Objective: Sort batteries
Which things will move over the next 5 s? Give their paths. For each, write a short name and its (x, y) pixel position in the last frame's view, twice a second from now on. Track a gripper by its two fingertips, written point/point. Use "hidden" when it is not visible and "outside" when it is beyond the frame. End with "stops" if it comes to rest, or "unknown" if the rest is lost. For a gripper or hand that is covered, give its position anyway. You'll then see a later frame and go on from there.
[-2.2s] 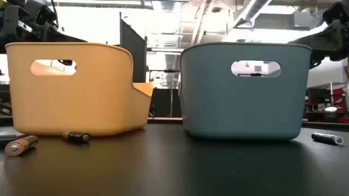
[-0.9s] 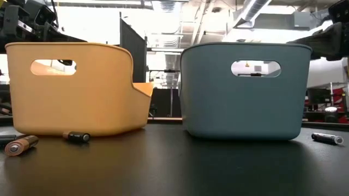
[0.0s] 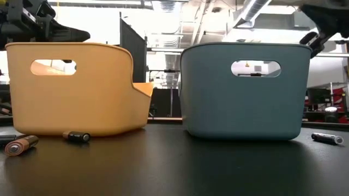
left gripper: (87, 36)/(90, 35) (87, 43)/(89, 42) stops
right gripper: (302, 9)/(300, 7) (318, 26)/(315, 24) outside outside outside outside outside outside outside (287, 26)/(284, 22) outside

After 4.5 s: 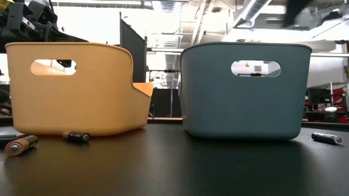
black and silver battery: hidden hidden hidden hidden hidden hidden hidden hidden hidden (291, 26) (246, 28)
left gripper: (86, 44)/(89, 43) (86, 44)/(89, 43) (86, 44)/(89, 43) (87, 43)/(90, 42) (87, 43)/(90, 42) (86, 41)/(89, 40) (85, 28)/(88, 27) (84, 16)/(87, 15) (98, 14)/(101, 13) (112, 20)/(115, 19) (81, 26)/(94, 10)
right gripper: (287, 26)/(284, 22) outside outside outside outside outside outside outside outside (285, 28)/(282, 25) (247, 29)/(244, 23)

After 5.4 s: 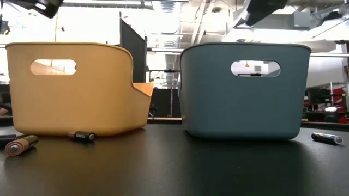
yellow plastic basket: (78, 89) (78, 89) (82, 90) stops
black and copper battery: (2, 141) (2, 141) (2, 141) (3, 141) (1, 142) hidden hidden hidden (48, 11) (78, 23) hidden
left gripper: (51, 16)/(60, 3) outside outside outside outside outside outside outside (47, 15)/(43, 12) (85, 40)/(83, 37) (89, 39)/(88, 36)
right gripper: (249, 25)/(247, 11) (276, 9)/(272, 4) outside outside outside outside outside outside outside outside outside

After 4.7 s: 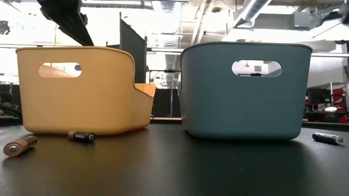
blue plastic basket: (245, 90) (245, 90) (245, 90) (246, 89) (240, 91) (235, 93) stops
black and silver battery: (328, 139) (328, 139) (329, 139) (330, 139) (327, 139) (321, 139) (320, 139) (324, 139) (327, 139) (340, 137) (341, 115)
left gripper: (96, 53)/(94, 51) (84, 29)/(84, 26) (75, 9)/(77, 5) outside outside outside outside outside outside outside outside
right gripper: outside outside (348, 133)/(331, 126) (348, 143)/(327, 136) (348, 145)/(324, 138) (340, 132)/(316, 128) (329, 135)/(310, 131) (320, 144)/(311, 140) (327, 145)/(321, 140) (341, 142)/(339, 137) (346, 120)/(343, 115)

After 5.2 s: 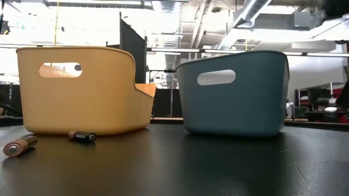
yellow plastic basket: (84, 90) (84, 90) (84, 90) (86, 91) (91, 91) (94, 92) stops
black and copper battery: (20, 146) (20, 146) (20, 146) (20, 146) (20, 146) (17, 146) (23, 146) (12, 146) (11, 143) (13, 139) (26, 117)
black and silver battery: (335, 102) (309, 55) (266, 29) hidden hidden hidden hidden hidden hidden hidden hidden
left gripper: outside outside outside (0, 92)/(33, 90) (0, 141)/(51, 137) (3, 149)/(29, 143) (12, 148)/(27, 144) (3, 150)/(20, 144) (1, 148)/(19, 141) (2, 143)/(20, 137) (16, 121)/(32, 115)
right gripper: (344, 107)/(339, 102) (314, 59)/(310, 54) (256, 33)/(248, 33) (240, 31)/(226, 35) (237, 25)/(222, 28) (236, 23)/(221, 26) stops

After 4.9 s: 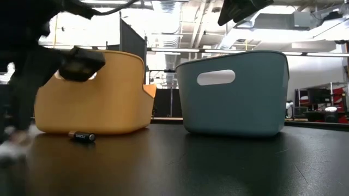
yellow plastic basket: (94, 92) (94, 92) (94, 93) (94, 93) (96, 94) (99, 95) stops
black and copper battery: (14, 136) (74, 41) hidden hidden hidden hidden hidden hidden hidden hidden hidden
black and copper battery: (82, 136) (82, 136) (82, 136) (82, 136) (82, 136) (82, 136) (79, 136) (63, 135) (56, 135) (50, 134) (50, 133)
left gripper: (2, 140)/(20, 134) (69, 45)/(77, 41) (91, 12)/(97, 10) (97, 1)/(103, 3) (69, 92)/(95, 85) (58, 142)/(92, 131) (62, 144)/(90, 135) (56, 143)/(74, 139) (38, 132)/(71, 125) (31, 137)/(67, 128) (31, 142)/(64, 132)

